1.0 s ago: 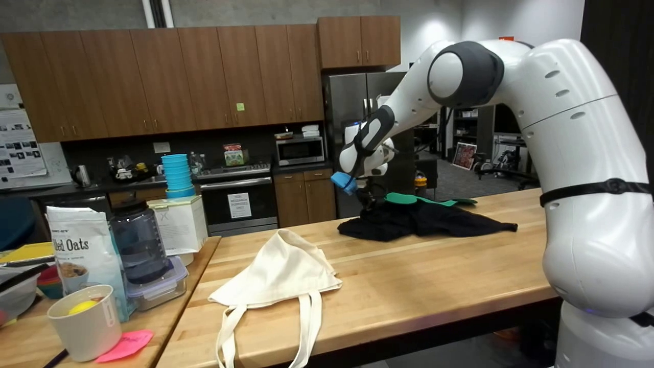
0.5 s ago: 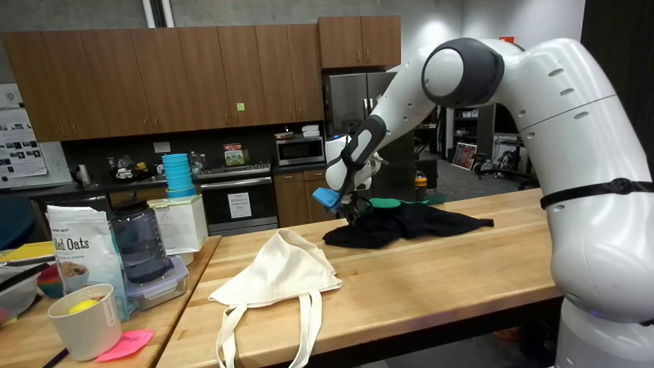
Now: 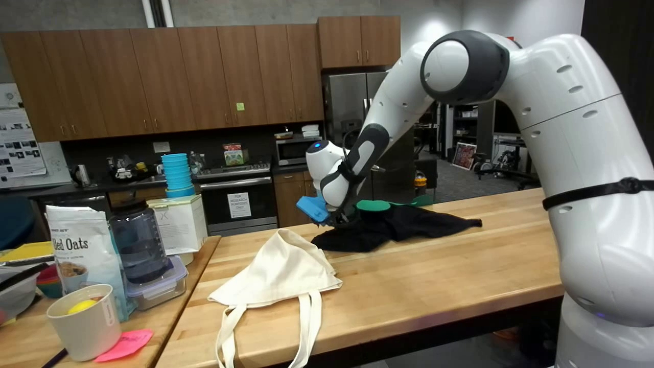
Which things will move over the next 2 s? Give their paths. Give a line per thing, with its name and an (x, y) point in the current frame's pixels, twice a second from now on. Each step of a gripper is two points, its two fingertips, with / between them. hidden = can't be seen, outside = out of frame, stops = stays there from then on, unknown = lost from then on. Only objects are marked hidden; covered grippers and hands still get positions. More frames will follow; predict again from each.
black garment with green trim: (388, 225) (336, 234) (291, 242) (275, 244) (274, 248)
cream tote bag: (276, 281) (245, 307) (221, 327) (218, 340) hidden
gripper: (342, 232)/(341, 231) (287, 229)/(286, 228) (235, 224)/(234, 223) (213, 212)/(211, 209) (214, 208)/(207, 201)

